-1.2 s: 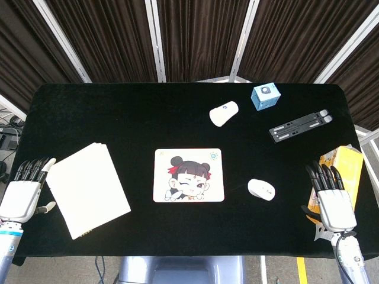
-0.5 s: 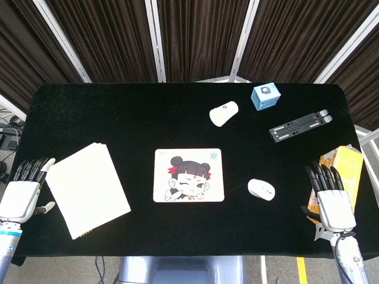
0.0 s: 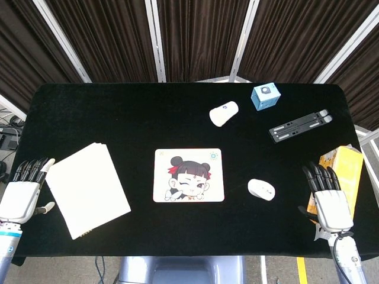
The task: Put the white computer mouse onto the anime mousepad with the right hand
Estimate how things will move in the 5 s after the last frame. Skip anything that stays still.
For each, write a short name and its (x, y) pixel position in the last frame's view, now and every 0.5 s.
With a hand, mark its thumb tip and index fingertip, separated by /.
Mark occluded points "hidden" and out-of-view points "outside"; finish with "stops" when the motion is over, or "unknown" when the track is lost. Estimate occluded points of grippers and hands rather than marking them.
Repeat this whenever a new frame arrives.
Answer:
white computer mouse: (261, 189) (261, 189) (261, 189) (261, 189) (261, 189) (258, 186) (240, 175) (222, 163) (203, 169) (187, 182) (184, 182)
right robot hand: (298, 207)/(303, 167) (283, 205)/(286, 172) (266, 202)/(270, 172) (261, 199)/(266, 171) (260, 198)/(265, 173) (258, 196)/(262, 175) (242, 185)/(243, 162) (228, 172)/(219, 151) (209, 177)/(195, 159) (192, 188)/(175, 175) (190, 187)/(171, 178)

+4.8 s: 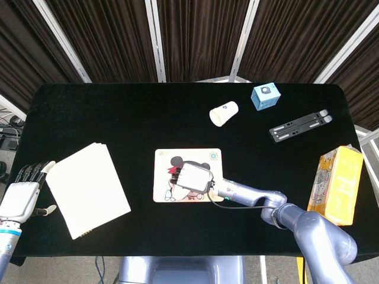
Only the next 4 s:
white computer mouse: (183, 186) (186, 177) stops
right robot hand: (189, 191)/(171, 180) (192, 181)/(172, 175) (192, 181)/(172, 176) (190, 182)/(171, 175) (190, 183)/(169, 171) (194, 179)/(173, 164) (214, 158)/(201, 140) (247, 167)/(237, 135) (294, 198)/(300, 159)

